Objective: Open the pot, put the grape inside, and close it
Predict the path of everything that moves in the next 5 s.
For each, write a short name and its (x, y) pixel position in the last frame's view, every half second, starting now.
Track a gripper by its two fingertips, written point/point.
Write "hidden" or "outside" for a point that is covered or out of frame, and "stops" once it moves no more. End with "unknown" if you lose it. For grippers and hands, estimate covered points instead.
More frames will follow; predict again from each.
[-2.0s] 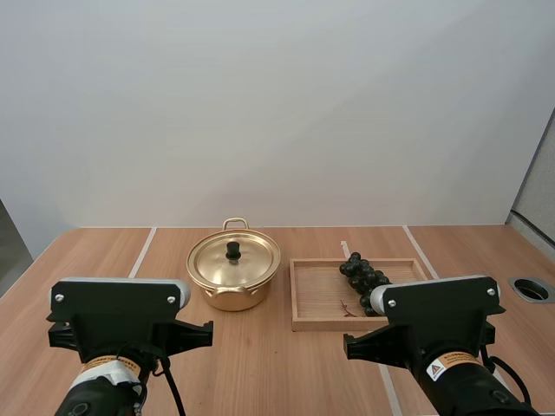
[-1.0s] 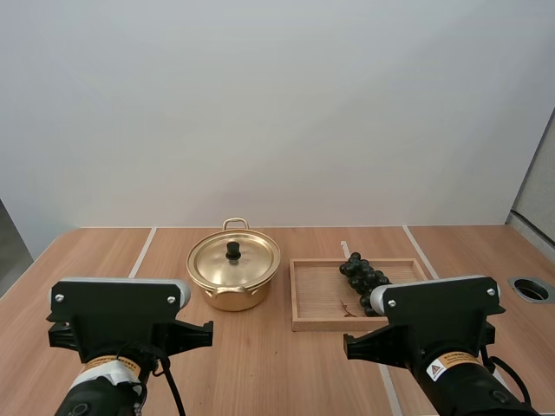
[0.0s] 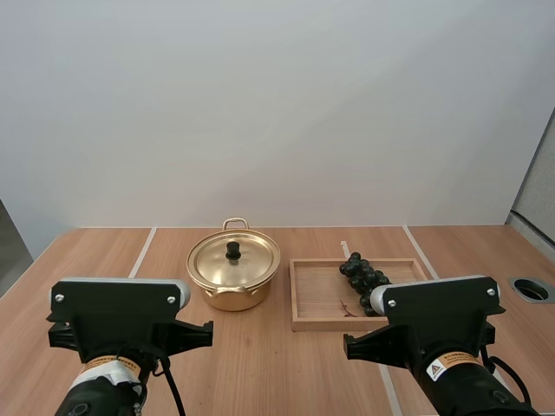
robot's left gripper: (155, 294)/(155, 294) (155, 294)/(155, 294) (155, 294)/(155, 294) (155, 294)/(155, 294) (155, 294)/(155, 294) (148, 265)/(148, 265) (141, 201)/(141, 201) (175, 196)/(175, 196) (177, 188)/(177, 188) (170, 167)/(176, 170) (173, 189)/(211, 212)
robot's right gripper: (392, 305)/(392, 305) (392, 305)/(392, 305) (392, 305)/(392, 305) (392, 305)/(392, 305) (392, 305)/(392, 305) (397, 280)/(397, 280) (392, 206)/(392, 206) (379, 207)/(379, 207) (394, 209)/(394, 209) (379, 212)/(410, 200) (373, 218)/(417, 201)

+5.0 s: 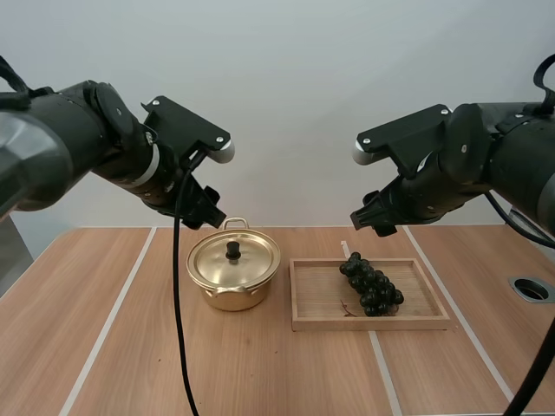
gold pot lid with black knob: (234, 258) (234, 258) (234, 258) (234, 258) (234, 247) (233, 185) (222, 108) (217, 89) (213, 71) (211, 63) (211, 63)
robot's left gripper: (173, 189)/(211, 212) (220, 209)/(252, 226) (220, 232)/(251, 246) (221, 240)/(251, 253) (229, 243)/(241, 248) (227, 165)/(240, 170) (212, 75)/(228, 83) (201, 45)/(220, 55) (199, 41)/(218, 51) stops
robot's right gripper: (373, 218)/(417, 201) (372, 218)/(417, 202) (373, 222)/(418, 206) (373, 222)/(418, 206) (373, 224)/(418, 208) (371, 239)/(416, 224) (364, 271)/(404, 259) (358, 288)/(395, 277) (358, 300)/(392, 287) (359, 304)/(391, 292) (362, 302)/(389, 291)

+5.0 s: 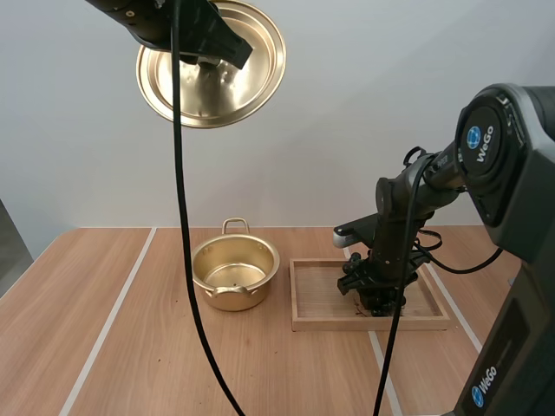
gold pot lid with black knob: (211, 63) (205, 20) (190, 2) (180, 0) (178, 0) (172, 0) (157, 0) (149, 0) stops
bunch of dark grapes: (374, 286) (374, 228) (333, 201) (279, 217) (262, 239) (257, 241) (244, 237) (243, 229) (251, 242) (243, 255) (241, 263)
robot's left gripper: (199, 41)/(218, 51) outside/(213, 6) outside outside outside outside outside outside outside stops
robot's right gripper: (362, 302)/(389, 291) (361, 239)/(388, 231) (320, 210)/(343, 203) (258, 232)/(279, 221) (254, 264)/(272, 254) (247, 241)/(264, 231) (227, 255)/(242, 244) (240, 239)/(255, 226) (250, 259)/(265, 246) (238, 266)/(252, 252) (239, 277)/(253, 263)

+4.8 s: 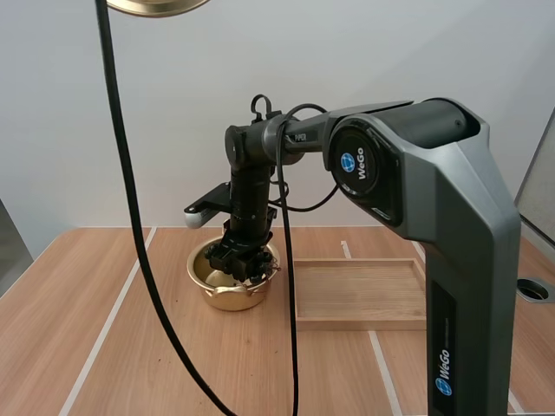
bunch of dark grapes: (241, 263) (242, 263) (237, 266) (233, 268) stops
robot's right gripper: (239, 277)/(253, 262) (237, 276)/(250, 263) (228, 276)/(242, 264) (227, 280)/(240, 268) (227, 284)/(241, 272) (228, 286)/(241, 274) (227, 289)/(249, 268) (225, 273)/(248, 252) (222, 253)/(246, 231) (236, 199)/(264, 175) (317, 160)/(345, 146)

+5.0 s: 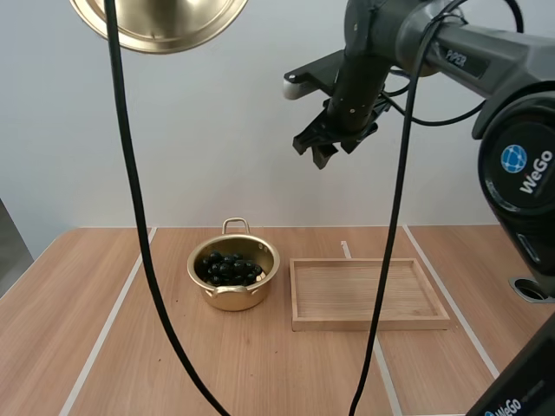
gold pot lid with black knob: (159, 0) (192, 91) (219, 163) (229, 205) (230, 227) (230, 245) (230, 253) (230, 256) stops
robot's left gripper: outside (185, 69)/(204, 79) (210, 148)/(225, 155) (226, 192)/(239, 198) (225, 213)/(238, 218) (225, 230)/(237, 235) (225, 238)/(238, 242) (226, 244)/(238, 249) (226, 243)/(238, 248) (226, 243)/(239, 248) (224, 245)/(241, 252)
robot's right gripper: (317, 160)/(345, 146) (384, 144)/(384, 144) (410, 172)/(410, 172) (404, 175)/(404, 174) stops

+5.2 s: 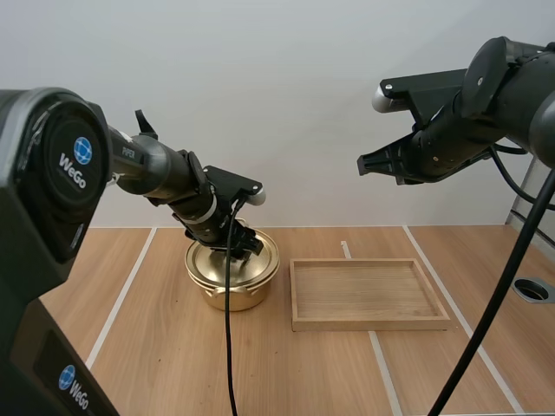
robot's left gripper: (217, 242)/(249, 255) (222, 206)/(254, 220) (203, 102)/(242, 121) (206, 86)/(206, 87) (165, 60)/(165, 60) (169, 151)/(170, 151) (146, 194)/(147, 194) (140, 212)/(140, 212) (168, 273)/(168, 273) (172, 294)/(172, 294) (172, 294)/(172, 294)
robot's right gripper: (401, 174)/(401, 174) (401, 174)/(401, 174) (400, 177)/(400, 177) (391, 175)/(391, 175) (397, 135)/(397, 135) (365, 169)/(365, 169) (391, 193)/(391, 193) (386, 188)/(386, 188) (398, 245)/(398, 245) (400, 264)/(401, 264) (396, 279)/(396, 279)

